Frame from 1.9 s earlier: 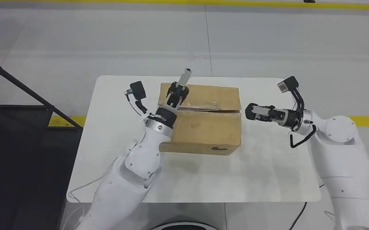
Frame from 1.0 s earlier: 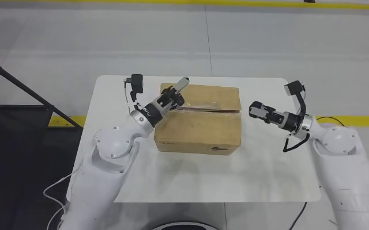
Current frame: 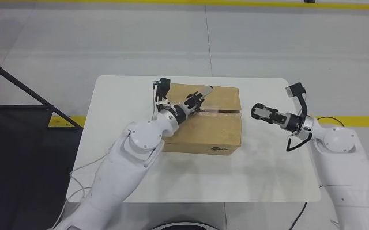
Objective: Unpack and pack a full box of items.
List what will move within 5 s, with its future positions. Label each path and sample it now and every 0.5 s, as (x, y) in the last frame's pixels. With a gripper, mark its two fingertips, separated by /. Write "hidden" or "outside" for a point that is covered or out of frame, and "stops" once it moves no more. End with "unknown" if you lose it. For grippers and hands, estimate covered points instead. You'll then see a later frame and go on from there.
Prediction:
robot's left gripper: (193, 105)/(211, 86) (208, 103)/(228, 86) (175, 85)/(183, 62) (184, 95)/(201, 76) (188, 101)/(209, 85) (203, 104)/(227, 90) (222, 107)/(250, 95) (204, 95)/(226, 78) (200, 92)/(217, 76) (147, 91)/(147, 77) (153, 107)/(156, 94)
robot's right gripper: (255, 110)/(252, 109) (258, 112)/(255, 111) (258, 111)/(254, 111) (261, 111)/(256, 111) (262, 112)/(257, 112) (265, 113)/(259, 113) (269, 114)/(262, 115) (268, 113)/(262, 114) (272, 109)/(261, 106) (246, 109)/(237, 111) (230, 104)/(226, 112)

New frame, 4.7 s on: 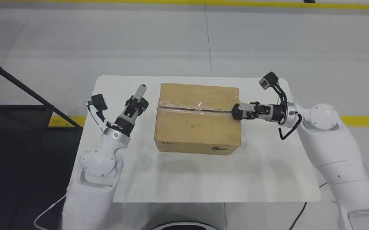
robot's left gripper: (141, 100)/(143, 85) (157, 108)/(161, 95) (159, 110)/(160, 97) (139, 110)/(136, 97) (153, 111)/(152, 98) (155, 112)/(152, 99) (140, 108)/(132, 94) (140, 105)/(131, 91) (140, 102)/(132, 87) (142, 101)/(134, 86) (143, 100)/(136, 85)
robot's right gripper: (239, 105)/(232, 111) (223, 102)/(221, 111) (200, 103)/(203, 112) (188, 101)/(194, 112) (181, 89)/(186, 109) (167, 87)/(172, 110) (168, 87)/(173, 109) (189, 89)/(190, 110) (217, 89)/(212, 111) (241, 87)/(230, 110) (258, 89)/(242, 111)

